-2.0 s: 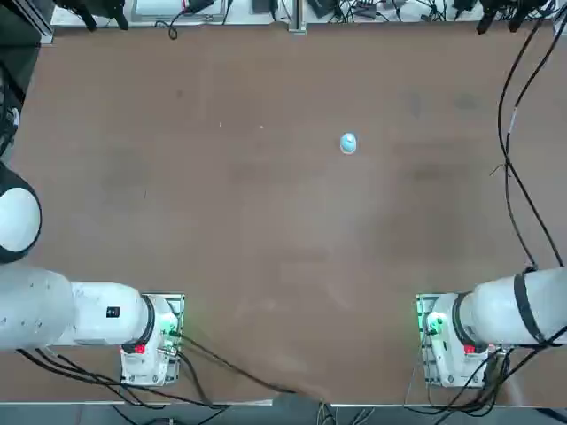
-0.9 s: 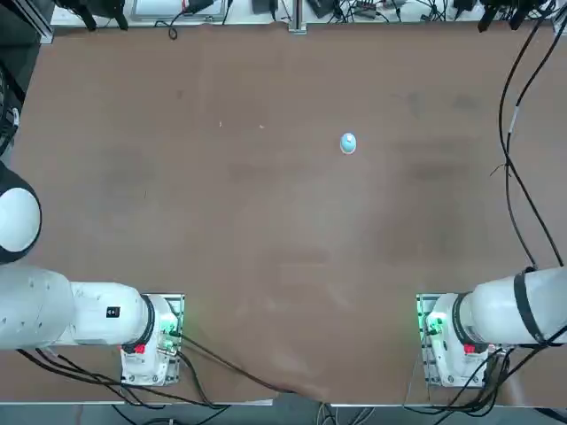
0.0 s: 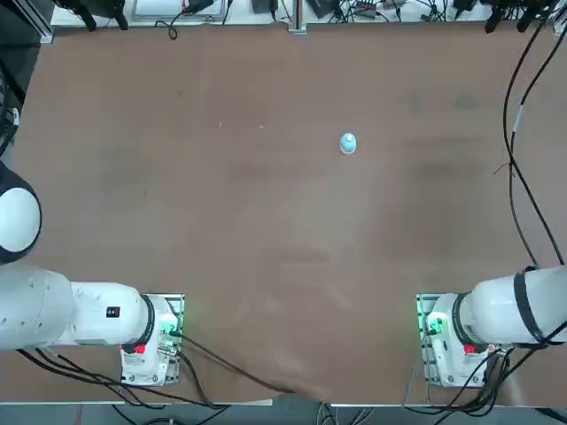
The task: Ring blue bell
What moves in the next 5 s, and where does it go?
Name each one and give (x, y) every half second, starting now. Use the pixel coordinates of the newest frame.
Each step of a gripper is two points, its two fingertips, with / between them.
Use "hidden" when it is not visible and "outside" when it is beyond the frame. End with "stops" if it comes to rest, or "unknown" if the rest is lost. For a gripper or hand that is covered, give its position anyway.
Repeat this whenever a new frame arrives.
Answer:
right gripper: (488, 32)/(520, 30) (487, 35)/(511, 34) (485, 37)/(501, 37) (478, 42)/(490, 42) (470, 47)/(478, 48) (441, 60)/(447, 61) (395, 84)/(400, 84) (365, 111)/(370, 111) (352, 126)/(358, 126) (348, 133)/(354, 133) (347, 135)/(353, 136)

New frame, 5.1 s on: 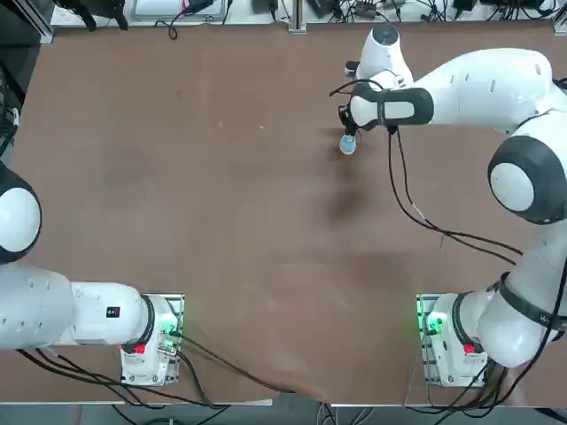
right gripper: (347, 135)/(353, 136) (347, 136)/(353, 137) (347, 136)/(353, 137) (347, 138)/(353, 139) (347, 139)/(352, 140) (347, 139)/(352, 140) (346, 139)/(352, 139) (347, 130)/(353, 131) (356, 114)/(361, 115) (384, 70)/(390, 71) (417, 50)/(430, 53)

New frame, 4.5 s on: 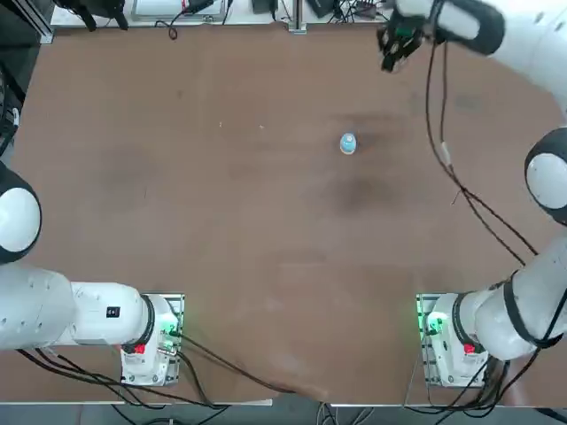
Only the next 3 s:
right gripper: (384, 70)/(390, 71) (417, 50)/(430, 53) (447, 34)/(467, 37) (464, 28)/(490, 31) (480, 26)/(510, 28) (487, 35)/(519, 34) (488, 41)/(521, 39)

